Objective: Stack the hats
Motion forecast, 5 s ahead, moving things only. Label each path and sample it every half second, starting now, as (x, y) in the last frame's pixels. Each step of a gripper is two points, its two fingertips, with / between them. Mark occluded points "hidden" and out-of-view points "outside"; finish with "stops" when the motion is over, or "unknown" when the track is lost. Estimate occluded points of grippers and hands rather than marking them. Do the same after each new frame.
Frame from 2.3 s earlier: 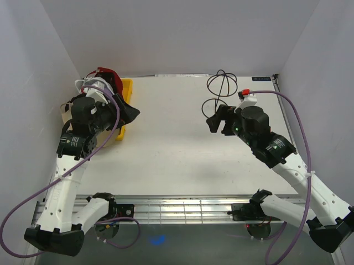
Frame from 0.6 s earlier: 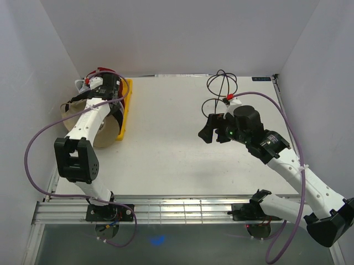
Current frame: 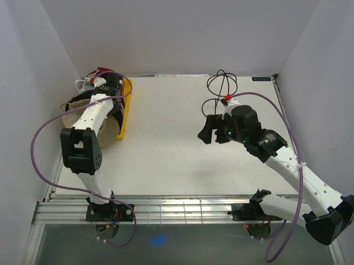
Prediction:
beige baseball cap: (90, 123) (87, 122) (84, 117) (88, 91) (143, 59) (211, 40) (222, 54) (222, 71) (221, 81) (219, 87) (219, 91)
robot's left gripper: (103, 116)/(111, 112) (105, 120)/(106, 119) (98, 116)/(98, 116) (94, 85)/(94, 85) (147, 55)/(147, 55) (203, 56)/(203, 56) (214, 69)/(214, 69) (213, 83)/(213, 83) (210, 91)/(210, 91) (208, 99)/(208, 99) (211, 102)/(211, 102)
robot's right gripper: (198, 135)/(214, 133) (198, 136)/(213, 133) (196, 137)/(212, 134) (192, 131)/(208, 128) (212, 106)/(230, 107) (240, 84)/(258, 91) (244, 84)/(260, 93) (241, 87)/(257, 95) (239, 91)/(255, 99) (238, 95)/(254, 102) (238, 95)/(254, 103)

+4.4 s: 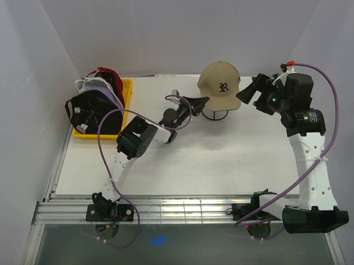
beige baseball cap: (219, 86) (219, 90) (219, 94) (218, 95) (219, 92) stops
robot's left gripper: (208, 98)/(208, 98) (211, 101)/(211, 101) (207, 105)/(207, 105) (205, 114)/(204, 109) (203, 120)/(202, 115) (203, 117)/(203, 112) (203, 105)/(208, 102) (204, 84)/(211, 81) (202, 90)/(209, 87) (200, 89)/(206, 86) (199, 90)/(205, 87)
robot's right gripper: (238, 94)/(254, 102) (238, 95)/(254, 103) (238, 97)/(253, 104) (237, 99)/(253, 106) (237, 100)/(253, 107) (236, 101)/(252, 109) (234, 83)/(249, 92) (237, 77)/(250, 85) (236, 79)/(245, 85) (234, 86)/(242, 91) (235, 86)/(245, 92)

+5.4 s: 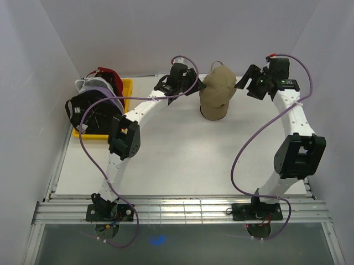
robot's left gripper: (197, 89)/(204, 86) (194, 88)/(201, 84) (195, 90)/(202, 86) (196, 88)/(202, 85) (194, 87)/(203, 82) (182, 87)/(193, 82) (135, 84)/(144, 78) (99, 116)/(106, 109) (96, 111)/(104, 102) (99, 110)/(106, 101) (99, 111)/(104, 104)
robot's right gripper: (236, 86)/(247, 93) (236, 88)/(249, 96) (237, 88)/(249, 96) (231, 94)/(243, 101) (228, 96)/(241, 103) (231, 93)/(245, 99) (225, 100)/(239, 104) (216, 108)/(230, 110) (216, 110)/(231, 112) stops

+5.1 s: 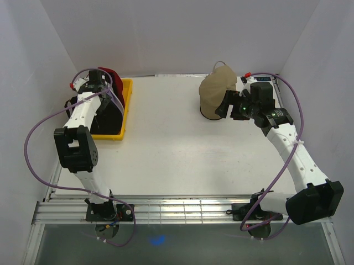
black baseball cap: (95, 113) (93, 114) (89, 111) (108, 81) (161, 48) (215, 44) (222, 47) (223, 53) (224, 58) (223, 71) (222, 79)
robot's left gripper: (100, 111)/(104, 104) (102, 110)/(102, 110) (92, 104)/(92, 104) (95, 86)/(95, 86) (156, 55)/(156, 55) (205, 56)/(205, 56) (207, 58)/(207, 58) (208, 65)/(208, 65) (210, 72)/(210, 72) (210, 83)/(210, 83) (210, 93)/(210, 93)
robot's right gripper: (216, 111)/(231, 113) (216, 111)/(231, 113) (215, 111)/(229, 112) (211, 95)/(225, 97) (217, 79)/(224, 85) (232, 76)/(228, 89) (238, 72)/(230, 84) (238, 73)/(233, 82) (240, 79)/(237, 84) (239, 89)/(238, 93) (237, 99)/(238, 102)

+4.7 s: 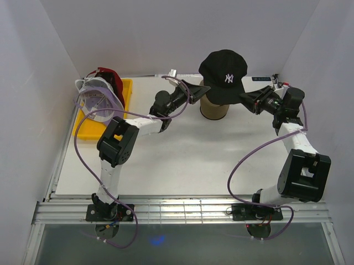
black baseball cap: (223, 76) (222, 82) (221, 88) (220, 91) (220, 94) stops
robot's left gripper: (211, 88)/(211, 88) (210, 95)/(210, 95) (209, 100)/(209, 100) (209, 104)/(209, 104) (208, 108)/(208, 108) (208, 110)/(208, 110) (208, 119)/(211, 114) (205, 125)/(208, 120) (201, 103)/(206, 100) (189, 58)/(195, 56) (189, 73)/(195, 72)
robot's right gripper: (238, 95)/(238, 98) (237, 100)/(238, 103) (237, 104)/(237, 107) (236, 107)/(237, 110) (235, 113)/(236, 115) (234, 114)/(235, 117) (234, 116)/(237, 123) (234, 114)/(239, 122) (237, 100)/(243, 108) (234, 78)/(243, 87) (224, 74)/(237, 81)

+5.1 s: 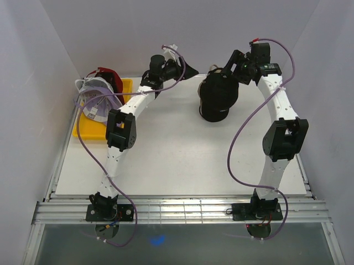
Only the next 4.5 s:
robot's left gripper: (192, 74)/(198, 73) (192, 81)/(198, 80) (190, 72)/(197, 70) (193, 71)/(200, 70) (197, 74)/(202, 74) (199, 77)/(199, 77) (198, 77)/(198, 77) (194, 77)/(194, 77) (192, 81)/(192, 81) (188, 78)/(191, 77)
robot's right gripper: (221, 73)/(234, 80) (216, 72)/(229, 77) (211, 73)/(224, 76) (209, 74)/(222, 76) (209, 74)/(222, 76) (208, 74)/(221, 76) (209, 74)/(223, 76) (210, 75)/(226, 77) (211, 77)/(226, 80) (211, 80)/(226, 84)

